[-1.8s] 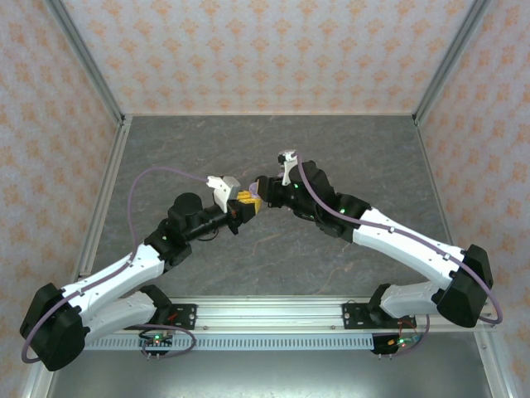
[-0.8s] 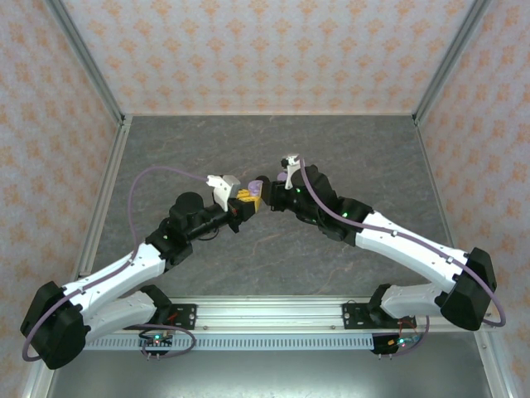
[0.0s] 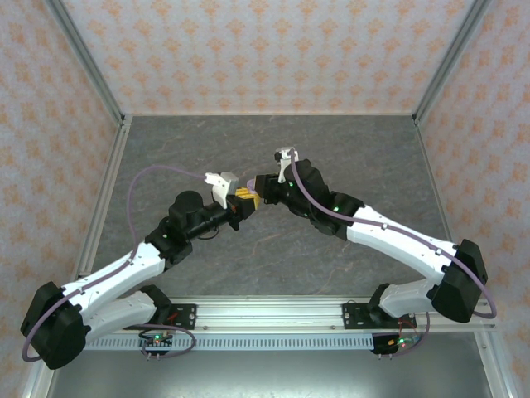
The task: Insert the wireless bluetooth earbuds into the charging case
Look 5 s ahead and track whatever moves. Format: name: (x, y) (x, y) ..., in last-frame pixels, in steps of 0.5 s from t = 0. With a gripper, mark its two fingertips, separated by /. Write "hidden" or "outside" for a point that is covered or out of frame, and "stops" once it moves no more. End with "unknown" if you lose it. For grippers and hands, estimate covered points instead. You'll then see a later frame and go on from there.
purple charging case: (256, 186) (256, 186) (255, 185) (238, 189) (212, 200) (204, 207) (203, 206) (205, 206) stops
purple earbud: hidden hidden hidden (241, 187) (215, 198) (207, 205) (207, 204) (209, 204) stops
purple earbud: hidden hidden hidden hidden (221, 218) hidden hidden hidden hidden hidden (236, 221)
robot's left gripper: (256, 193)/(258, 195) (256, 193)/(258, 195) (255, 192)/(257, 194) (238, 194)/(241, 196) (210, 207)/(213, 210) (204, 213)/(207, 216) (204, 212)/(207, 215) (206, 212)/(209, 215) stops
robot's right gripper: (257, 178)/(263, 177) (255, 181)/(262, 180) (251, 173)/(266, 171) (264, 171)/(287, 169) (224, 208)/(241, 205) (215, 218)/(228, 214) (217, 216)/(225, 213) (225, 219)/(231, 216) (227, 221)/(235, 217) (233, 224)/(241, 220) (224, 216)/(233, 211)

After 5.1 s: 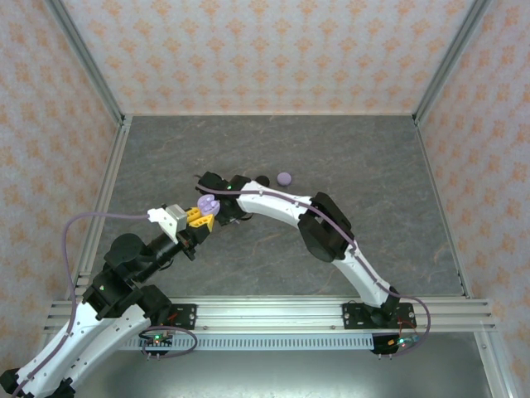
purple charging case: (209, 205) (209, 205) (210, 205) (220, 205) (241, 201) (248, 199) stops
purple earbud: (212, 203) (212, 203) (213, 203) (224, 203) (244, 200) hidden hidden hidden hidden hidden hidden
robot's left gripper: (209, 211)/(212, 214) (209, 211)/(212, 214) (209, 211)/(213, 214) (220, 211)/(223, 214) (244, 207)/(246, 210) (247, 204)/(249, 207) (246, 204)/(248, 207) (245, 203)/(248, 206) (245, 203)/(247, 206) (247, 207)/(249, 210) (249, 205)/(251, 209)
robot's right gripper: (225, 217)/(233, 213) (229, 222)/(235, 219) (230, 222)/(235, 220) (260, 191)/(264, 190) (258, 185)/(262, 183) (244, 192)/(248, 190) (242, 194)/(246, 191) (240, 194)/(246, 191) (240, 189)/(255, 182) (239, 202)/(259, 189) (238, 207)/(251, 193)

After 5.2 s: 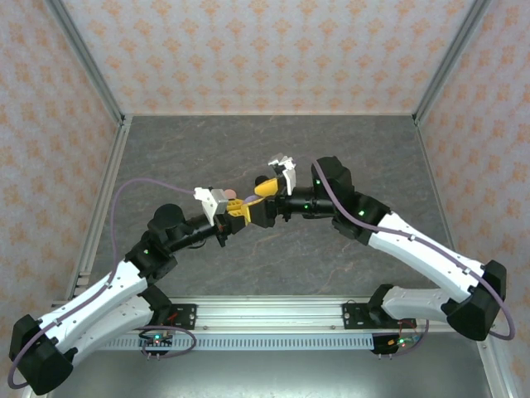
purple charging case: (251, 203) (263, 205) (261, 206) stops
pink charging case: (229, 196) (229, 196) hidden hidden hidden (229, 196) hidden hidden hidden hidden (256, 183)
robot's left gripper: (249, 206)/(251, 209) (259, 208)/(262, 210) (257, 206)/(260, 207) (257, 209)/(264, 210) (236, 192)/(253, 195) (179, 191)/(202, 186) (174, 201)/(197, 195) (174, 202)/(197, 195) (177, 203)/(200, 196) (201, 185)/(217, 184) (234, 182)/(246, 186)
robot's right gripper: (243, 208)/(256, 191) (280, 191)/(304, 176) (298, 192)/(326, 182) (295, 192)/(324, 182) (265, 183)/(293, 174) (239, 194)/(258, 179) (224, 207)/(238, 189) (224, 206)/(234, 192) (231, 205)/(238, 196) (251, 187)/(259, 176) (255, 188)/(261, 175)

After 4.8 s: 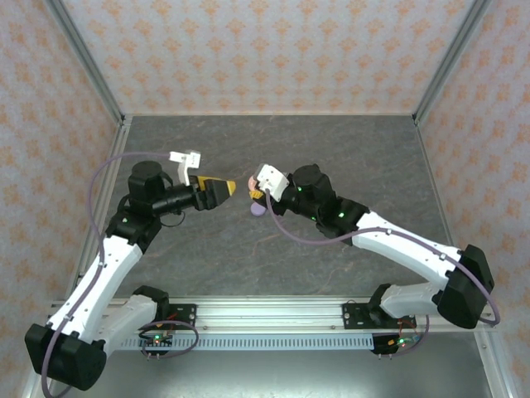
pink charging case: (256, 183) (255, 182) (256, 183) (255, 187) (257, 187) (256, 185) (256, 186) (254, 189) (252, 192) stops
robot's left gripper: (221, 181)/(234, 184) (246, 185)/(255, 189) (253, 187)/(255, 188) (249, 189)/(251, 190) (253, 191)/(256, 193) (252, 188)/(254, 190) (254, 191)/(256, 193) (249, 197)/(251, 199) stops
robot's right gripper: (254, 189)/(261, 177) (253, 189)/(259, 176) (253, 192)/(260, 177) (266, 192)/(286, 163) (261, 192)/(277, 176) (260, 181)/(276, 170) (266, 172)/(283, 162) (293, 185)/(315, 180) (301, 195)/(316, 192) (302, 203)/(312, 200) (302, 205)/(309, 203)

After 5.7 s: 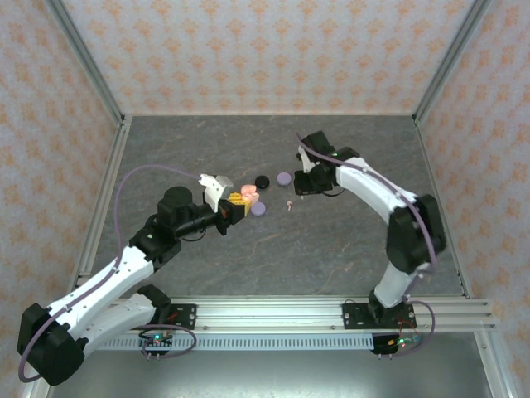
pink charging case: (250, 195) (254, 189) (258, 185) (259, 184) (259, 184) (259, 184) (257, 185) (248, 189) (241, 193) stops
pink earbud: (302, 196) hidden hidden hidden hidden hidden hidden (251, 188) (244, 192) stops
robot's left gripper: (247, 199)/(249, 202) (250, 193)/(252, 195) (256, 189)/(258, 192) (257, 189)/(259, 192) (257, 189)/(259, 192) (257, 189)/(259, 192) (256, 189)/(258, 192) (244, 196)/(246, 199) (239, 199)/(241, 201) stops
robot's right gripper: (299, 190)/(304, 189) (283, 169)/(287, 168) (267, 168)/(271, 168) (262, 172)/(266, 172) (263, 173)/(268, 173) (264, 177)/(268, 176) (261, 181)/(281, 177) (293, 178)/(317, 178) (288, 199)/(304, 197) (286, 205)/(297, 203) (287, 206)/(294, 205)

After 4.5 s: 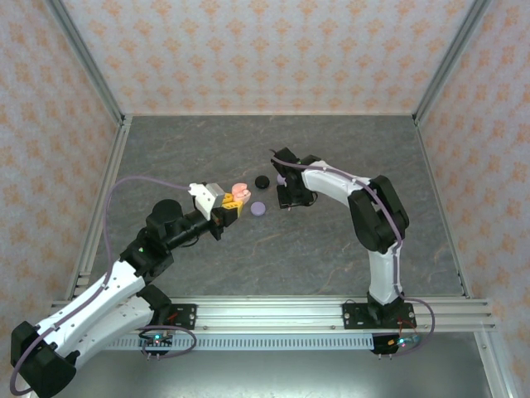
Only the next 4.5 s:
pink charging case: (241, 193) (240, 193) (240, 193) (240, 193) (240, 193) (244, 193) (253, 194) (259, 195) stops
pink earbud: (244, 192) (243, 192) (243, 192) (243, 192) (243, 192) (247, 191) (256, 193) (261, 194) hidden hidden
pink earbud: (289, 205) (289, 205) (289, 205) (289, 205) (289, 205) hidden hidden hidden (257, 194) (257, 195)
robot's left gripper: (238, 199)/(241, 202) (238, 199)/(240, 201) (238, 199)/(240, 201) (238, 199)/(240, 201) (238, 199)/(240, 202) (239, 198)/(242, 200) (252, 200)/(254, 202) (257, 198)/(259, 201) stops
robot's right gripper: (286, 204)/(297, 203) (287, 206)/(294, 205) (287, 206)/(294, 205) (286, 204)/(293, 203) (287, 205)/(291, 204) (286, 190)/(290, 189) (276, 174)/(279, 172) (261, 180)/(264, 178) (258, 184)/(261, 181) (258, 186)/(261, 183)

